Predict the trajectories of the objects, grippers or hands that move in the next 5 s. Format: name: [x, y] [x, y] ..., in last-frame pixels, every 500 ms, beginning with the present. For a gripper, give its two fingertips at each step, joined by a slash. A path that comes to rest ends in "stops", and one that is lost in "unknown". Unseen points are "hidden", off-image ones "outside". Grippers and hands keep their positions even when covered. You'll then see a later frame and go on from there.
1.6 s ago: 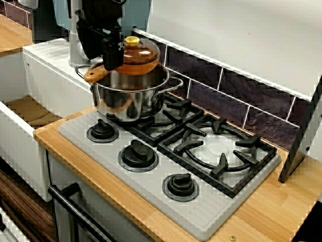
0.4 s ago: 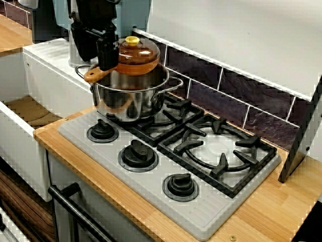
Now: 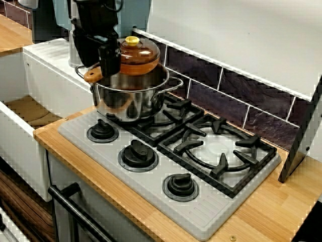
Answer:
orange frying pan: [129, 62] [129, 62] [129, 62] [129, 60] [128, 56] [133, 40] [144, 40] [163, 55] [183, 81] [203, 117] [208, 122]
tinted lid with yellow knob: [133, 51] [133, 51] [133, 51] [134, 50] [134, 47] [139, 29] [152, 28] [172, 43] [192, 70] [213, 108] [218, 115]
black robot gripper: [91, 65]/[111, 75] [94, 69]/[111, 78] [97, 74]/[112, 81] [98, 72]/[109, 78] [97, 68]/[108, 73] [99, 52]/[110, 57] [107, 53]/[118, 59] [121, 69]/[131, 75] [139, 94]/[149, 101] [161, 129]/[170, 136] [169, 135]/[178, 142]

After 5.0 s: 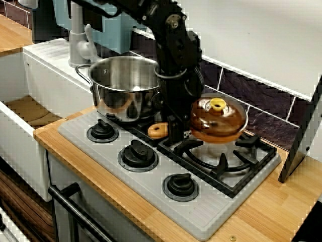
orange frying pan: [208, 122] [207, 126] [205, 130] stops
tinted lid with yellow knob: [218, 115] [216, 119] [214, 123] stops
black robot gripper: [169, 135]/[178, 142] [164, 132]/[175, 140] [159, 129]/[173, 138] [154, 115]/[168, 126] [147, 92]/[162, 107] [137, 78]/[153, 92] [127, 64]/[144, 77] [122, 71]/[138, 86] [122, 84]/[138, 100] [126, 100]/[136, 110] [135, 100]/[140, 105]

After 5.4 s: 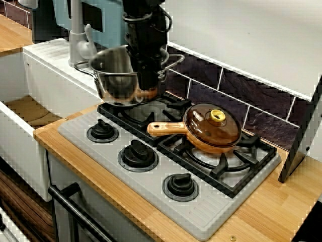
stainless steel pot: [130, 75] [144, 78] [150, 82] stops
black robot gripper: [144, 86]/[148, 89] [159, 87]/[163, 91] [167, 91]/[171, 94] [155, 89]/[171, 103] [150, 81]/[169, 95] [158, 82]/[178, 97] [166, 83]/[187, 98] [174, 85]/[195, 101] [183, 89]/[203, 107] [187, 92]/[206, 110] [199, 96]/[219, 116]

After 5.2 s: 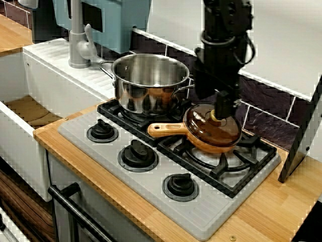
orange frying pan: [204, 132] [204, 131] [204, 131] [204, 131] [199, 131] [192, 132] [185, 134] [181, 136] stops
tinted lid with yellow knob: [213, 125] [213, 125] [213, 125] [212, 126] [208, 127] [200, 127] [193, 127] [190, 127] stops
black robot gripper: [204, 98]/[224, 118] [208, 104]/[228, 124] [214, 107]/[231, 124] [219, 110]/[234, 124] [222, 113]/[233, 124] [210, 111]/[224, 124] [194, 104]/[213, 123] [186, 98]/[206, 118] [177, 92]/[197, 111] [168, 85]/[188, 105] [166, 88]/[186, 108]

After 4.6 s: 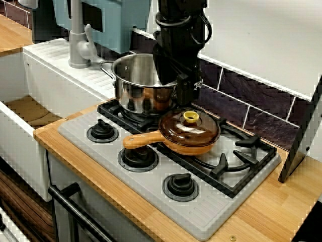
tinted lid with yellow knob: [190, 127] [190, 127] [190, 127] [190, 127] [190, 127] [190, 127] [190, 127] [186, 125] [184, 105] [182, 95] [178, 92]
black robot gripper: [167, 84]/[187, 103] [166, 90]/[186, 109] [166, 95]/[186, 115] [170, 102]/[190, 122] [180, 107]/[201, 127] [184, 110]/[201, 127] [188, 113]/[201, 126] [184, 113]/[194, 123] [181, 93]/[192, 102] [178, 82]/[190, 91] [174, 79]/[186, 89]

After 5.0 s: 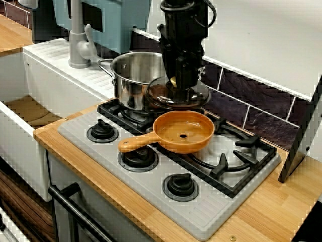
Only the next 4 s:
tinted lid with yellow knob: [178, 92] [179, 80] [184, 75] [188, 75] [189, 74] [186, 72] stops
black robot gripper: [174, 79]/[186, 89] [174, 67]/[186, 76] [179, 63]/[191, 71] [184, 63]/[196, 72] [185, 63]/[197, 71] [183, 61]/[195, 68] [183, 61]/[195, 69] [180, 61]/[196, 69] [177, 61]/[196, 70]

